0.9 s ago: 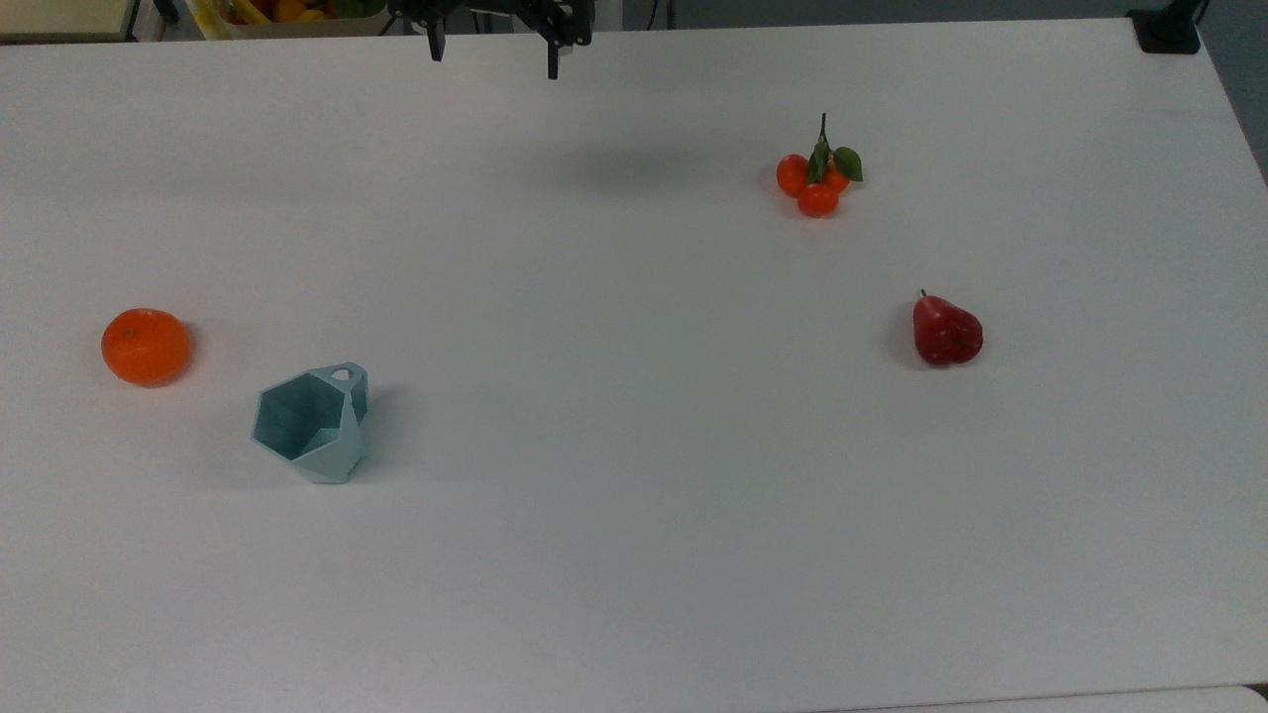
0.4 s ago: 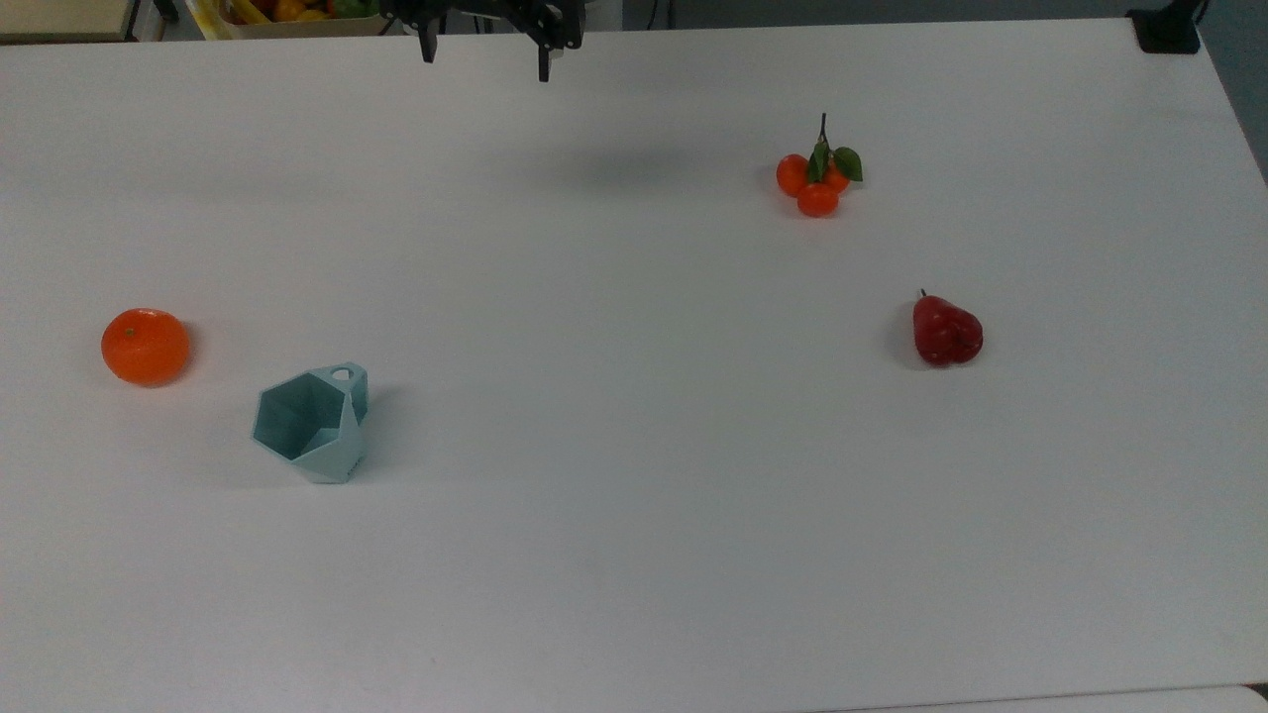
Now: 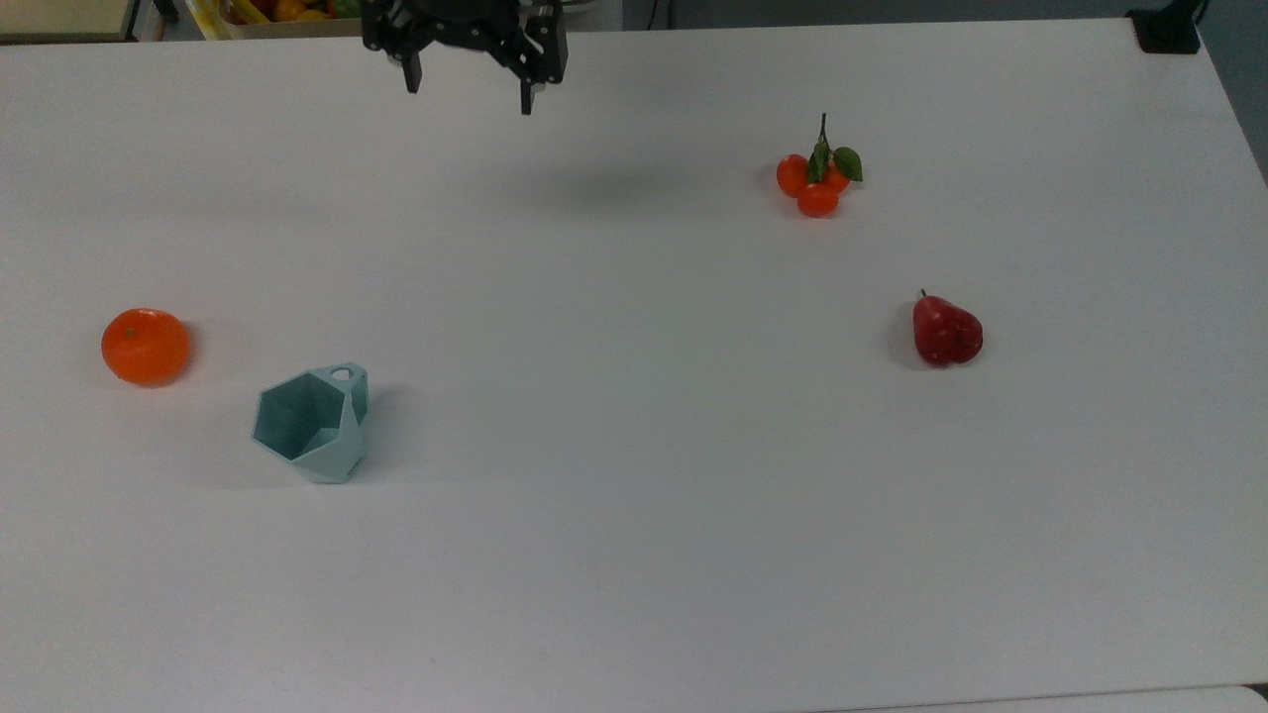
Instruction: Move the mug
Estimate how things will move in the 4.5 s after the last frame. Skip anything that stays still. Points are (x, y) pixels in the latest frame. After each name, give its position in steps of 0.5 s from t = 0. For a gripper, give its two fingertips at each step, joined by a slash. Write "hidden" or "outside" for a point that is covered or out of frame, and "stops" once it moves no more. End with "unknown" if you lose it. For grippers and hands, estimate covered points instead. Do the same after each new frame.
teal hexagonal mug: (313, 424) (313, 424) (313, 424) (313, 424) (312, 429) (358, 408) (464, 344) (550, 268) (547, 257) (547, 257)
gripper: (418, 91)/(520, 110) (367, 214)/(456, 250) (327, 323)/(403, 364) (329, 373)/(394, 409) (351, 396)/(372, 407) (353, 395)/(372, 405) (498, 301)/(521, 307) (555, 233)/(577, 238) (514, 186)/(594, 207) (492, 102)/(590, 120)

